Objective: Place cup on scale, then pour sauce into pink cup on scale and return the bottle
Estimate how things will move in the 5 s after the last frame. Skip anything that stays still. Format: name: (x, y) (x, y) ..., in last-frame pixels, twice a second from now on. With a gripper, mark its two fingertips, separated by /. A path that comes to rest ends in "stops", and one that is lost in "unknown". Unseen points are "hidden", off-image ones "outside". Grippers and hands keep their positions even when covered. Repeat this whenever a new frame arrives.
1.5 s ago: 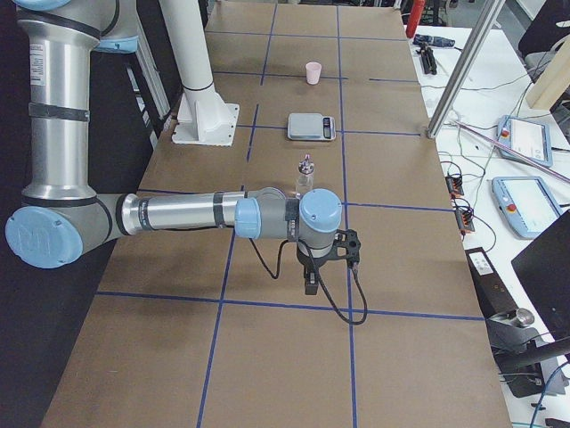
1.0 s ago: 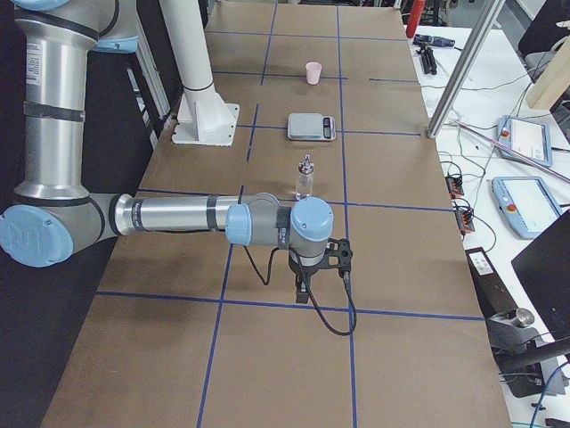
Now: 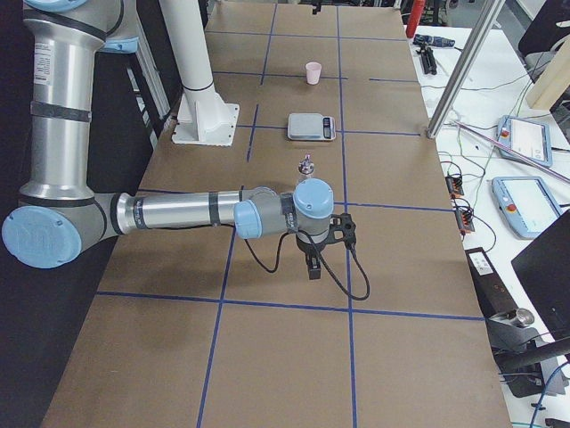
pink cup: (313, 73) (313, 73) (313, 73) (313, 73) (313, 73) (313, 73) (313, 87) (313, 100) (313, 112) stops
robot's left gripper: (315, 19)/(311, 22) (314, 37)/(311, 42) (316, 53)/(313, 58) (316, 59)/(313, 65) (312, 66)/(310, 70) (311, 68)/(311, 68) (316, 73)/(316, 73) (313, 99)/(313, 99) (309, 107)/(309, 108) stops

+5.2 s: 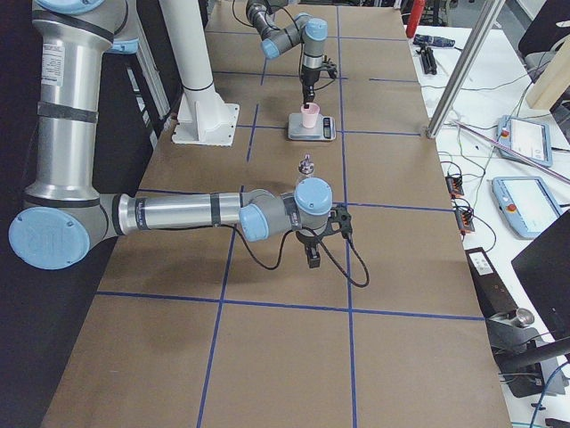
robot's left gripper: (305, 108)/(305, 110) (298, 92)/(299, 96) (299, 88)/(300, 92) (305, 85)/(307, 89) (320, 70)/(321, 74) (328, 43)/(327, 48) (333, 28)/(330, 34) stops
robot's right gripper: (305, 234)/(311, 262) (300, 220)/(306, 246) (290, 181)/(296, 203) (279, 163)/(283, 184) (274, 164)/(275, 184) (277, 172)/(277, 191) (281, 177)/(281, 195) (284, 174)/(284, 192) (287, 174)/(286, 193) (291, 178)/(291, 197) (296, 181)/(295, 200)

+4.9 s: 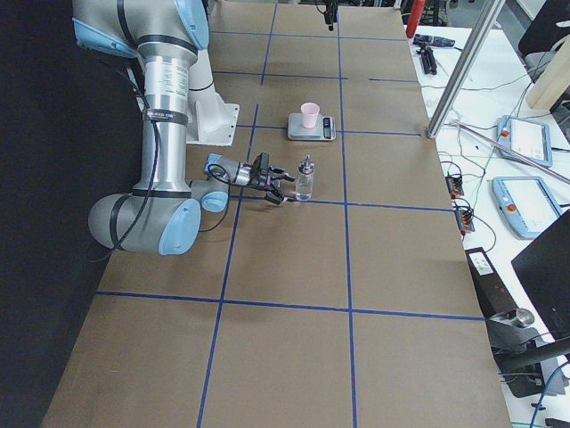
clear glass bottle with metal spout: (305, 180) (305, 180) (305, 180) (305, 180) (305, 180) (305, 180) (305, 179) (309, 170) (311, 159) (313, 141) (314, 128)
robot's right gripper: (295, 181)/(294, 199) (298, 180)/(297, 198) (299, 180)/(298, 198) (302, 180)/(301, 198) (306, 178)/(305, 195) (308, 179)/(307, 197) (311, 180)/(311, 193) (315, 174)/(315, 185) (317, 160)/(318, 170) (317, 141)/(319, 150) (317, 132)/(320, 138)

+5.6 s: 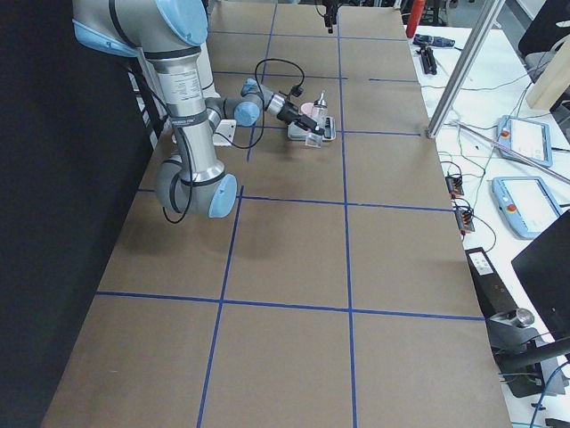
robot's right gripper: (320, 135)/(324, 134) (321, 138)/(326, 132) (323, 139)/(327, 131) (326, 136)/(330, 125) (327, 133)/(331, 120) (327, 131)/(330, 117) stops

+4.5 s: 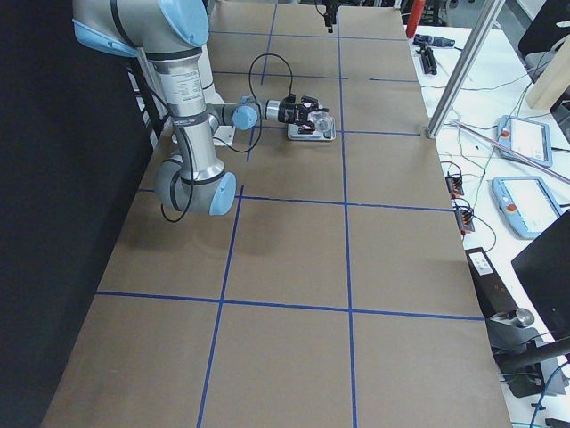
clear glass bottle with metal spout: (321, 120) (318, 121) (316, 122) (314, 123) (311, 130) (307, 138) (304, 146) (304, 167) (304, 177) stops
robot's right gripper: (326, 128)/(329, 112) (326, 128)/(328, 113) (324, 131)/(327, 117) (321, 133)/(323, 122) (316, 128)/(318, 126) (311, 123)/(313, 132) (311, 143)/(311, 156) (312, 170)/(311, 183) (312, 179)/(311, 192) stops

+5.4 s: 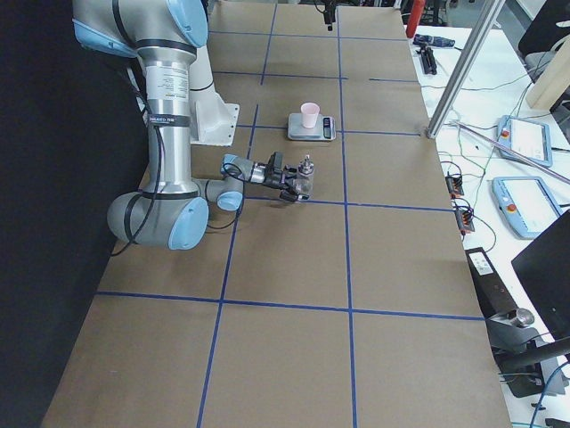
robot's left gripper: (332, 25)/(329, 33) (331, 24)/(328, 32) (330, 23)/(327, 31) (330, 24)/(327, 31) (330, 24)/(327, 32) (330, 25)/(327, 33) (330, 25)/(327, 33) (330, 26)/(326, 34) (338, 12)/(333, 19) outside/(334, 1) outside/(328, 2)
robot's right gripper: (310, 181)/(309, 198) (309, 178)/(307, 196) (300, 177)/(300, 194) (289, 183)/(289, 201) (281, 200)/(282, 221) (282, 208)/(285, 229) (306, 222)/(310, 244) (342, 237)/(350, 261) (338, 252)/(347, 280) (321, 260)/(330, 290) (325, 260)/(334, 291)

